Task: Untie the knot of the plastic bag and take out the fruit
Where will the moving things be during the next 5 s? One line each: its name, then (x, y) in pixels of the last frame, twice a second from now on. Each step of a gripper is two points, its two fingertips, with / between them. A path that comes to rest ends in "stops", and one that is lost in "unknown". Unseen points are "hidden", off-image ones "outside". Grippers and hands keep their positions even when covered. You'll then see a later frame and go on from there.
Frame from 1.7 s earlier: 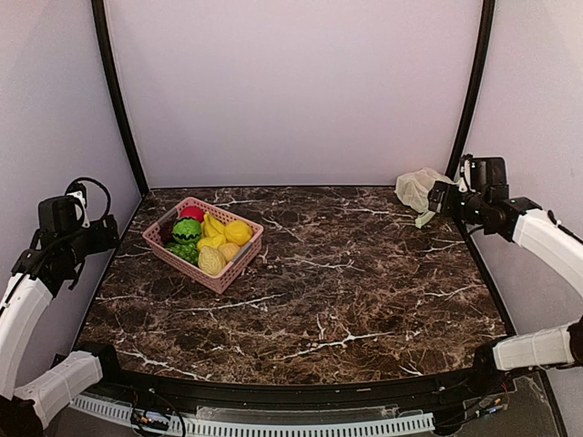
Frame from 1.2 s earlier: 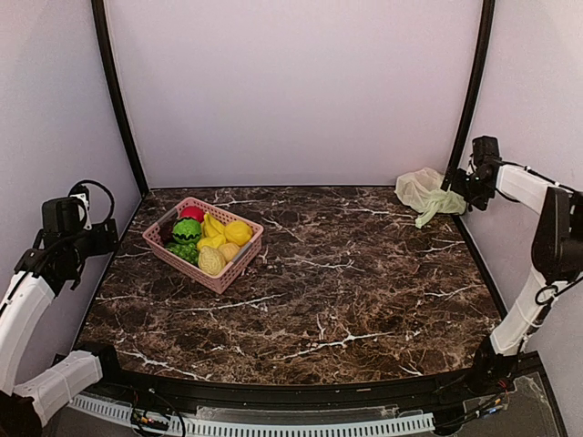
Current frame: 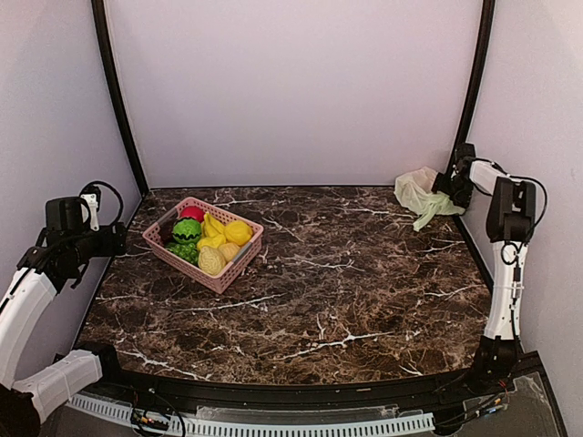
light green plastic bag: (425, 194) (428, 195) (446, 182) (391, 216) (334, 271) (323, 284) (323, 290) (324, 291) (324, 291) (324, 291) (321, 288)
robot's left gripper: (91, 232)/(126, 231) (91, 232)/(125, 232) (92, 224)/(126, 220) (140, 205)/(163, 198) (193, 221)/(216, 220) (222, 226)/(248, 228) (218, 247)/(245, 252) (263, 311)/(292, 327) (280, 314)/(307, 326) (287, 314)/(301, 319) (286, 301)/(286, 301)
robot's right gripper: (435, 192)/(456, 203) (441, 199)/(445, 201) (464, 164)/(465, 164) (415, 186)/(416, 186) (344, 233)/(345, 233) (314, 256)/(322, 254) (336, 233)/(367, 229) (366, 257)/(396, 260) (352, 269)/(373, 270) (351, 271)/(362, 271) (350, 273)/(350, 273)

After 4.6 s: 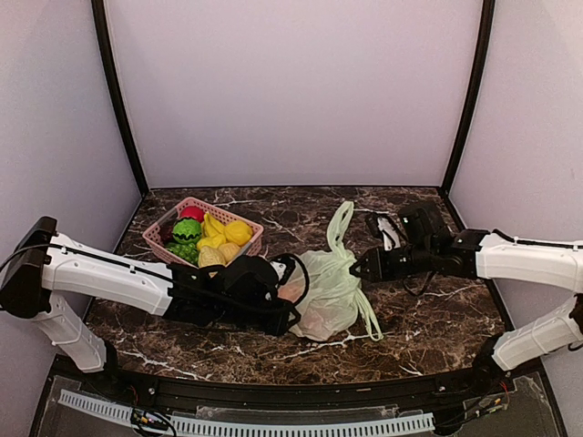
light green plastic bag: (323, 290) (320, 287) (303, 297) (303, 296) (306, 295) (306, 295) (306, 295) (304, 295) (300, 293) stops
robot's left gripper: (289, 314)/(299, 318) (281, 291)/(282, 291) (265, 268)/(266, 268) (230, 253)/(257, 259) (266, 264)/(298, 282) (282, 279)/(317, 305) (270, 280)/(307, 303) (285, 300)/(293, 304) (282, 297)/(282, 298) stops
robot's right gripper: (351, 271)/(357, 270) (348, 274)/(349, 274) (318, 298)/(319, 298) (327, 268)/(342, 264) (349, 265)/(369, 266) (349, 269)/(371, 270) (348, 268)/(369, 270) (347, 278)/(364, 275) (327, 290)/(349, 279) (307, 300)/(332, 284) (288, 303)/(316, 288)

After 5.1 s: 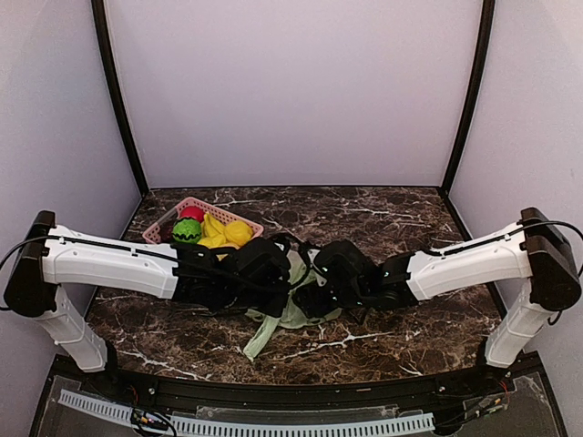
robot's left gripper: (282, 294)/(283, 294) (272, 273)/(287, 279) (277, 263)/(303, 277) (288, 271)/(306, 282) (296, 276)/(297, 276) (295, 272)/(296, 272) (282, 276)/(283, 277) (278, 282)/(278, 282) stops
robot's right gripper: (294, 300)/(316, 289) (309, 286)/(309, 286) (314, 282)/(315, 282) (314, 282)/(314, 282) (314, 281)/(314, 281) (317, 277)/(318, 277) (323, 279)/(323, 279) (320, 285)/(326, 283) (307, 262)/(327, 255) (307, 272)/(327, 265) (301, 281)/(318, 273)

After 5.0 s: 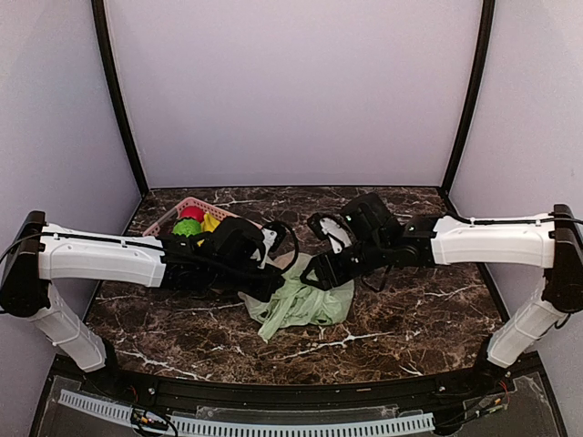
robot's left gripper: (282, 281)/(282, 282) (282, 281)/(282, 282) (281, 281)/(282, 281) (281, 277)/(282, 277) (269, 268)/(269, 269) (265, 268)/(276, 272) (270, 263)/(298, 273) (274, 274)/(297, 280) (288, 275)/(289, 276) (281, 273)/(282, 273) (278, 268)/(279, 268)
robot's right gripper: (302, 280)/(319, 272) (297, 285)/(312, 277) (306, 280)/(308, 278) (311, 276)/(311, 275) (328, 272)/(328, 272) (330, 276)/(331, 276) (322, 272)/(341, 267) (315, 274)/(333, 269) (311, 280)/(317, 278) (317, 270)/(318, 270) (327, 266)/(327, 266)

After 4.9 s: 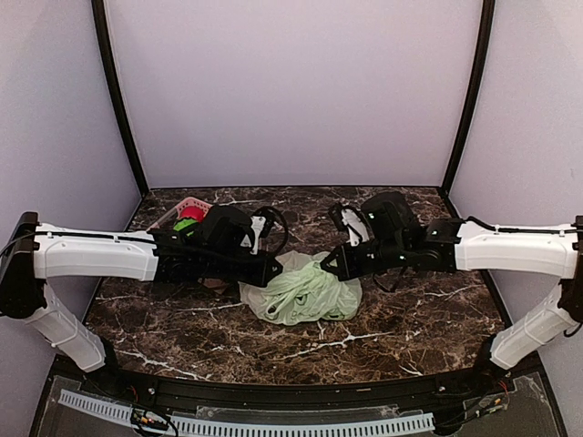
robot's left gripper: (279, 268)/(280, 268) (268, 274)/(268, 274) (260, 246)/(280, 254) (292, 257)/(310, 275) (288, 264)/(309, 292) (289, 268)/(303, 286) (293, 276)/(294, 276) (274, 259)/(274, 259) (264, 261)/(264, 261) stops
robot's right gripper: (323, 264)/(324, 264) (332, 276)/(333, 276) (333, 275)/(333, 274) (333, 274)/(333, 274) (333, 274)/(333, 274) (333, 274)/(333, 274) (334, 271)/(334, 271) (342, 265)/(343, 265) (346, 271)/(350, 270) (348, 259)/(366, 257) (332, 269)/(350, 262)

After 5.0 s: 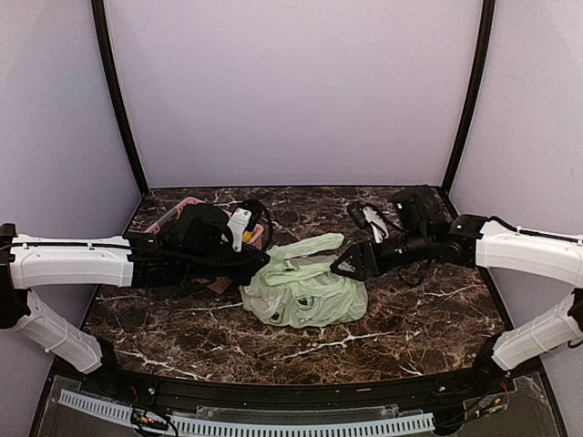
light green plastic bag: (304, 288) (307, 269) (330, 231) (321, 272) (317, 273) (316, 271) (317, 272) (323, 269) (338, 267) (340, 268) (336, 271)
robot's left gripper: (267, 258)/(268, 259) (265, 223)/(265, 223) (255, 190)/(255, 190) (236, 229)/(238, 230) (238, 186)/(260, 188) (258, 208)/(285, 203) (272, 216)/(289, 210) (279, 206)/(279, 206) (231, 174)/(231, 174) (243, 200)/(252, 194) (285, 227)/(296, 218)
robot's right gripper: (332, 269)/(350, 262) (345, 242)/(346, 242) (382, 198)/(382, 198) (375, 243)/(375, 243) (366, 246)/(366, 246) (368, 241)/(368, 241) (369, 242)/(369, 242) (379, 237)/(380, 237) (400, 231)/(401, 231) (396, 235)/(396, 235) (388, 238)/(388, 238)

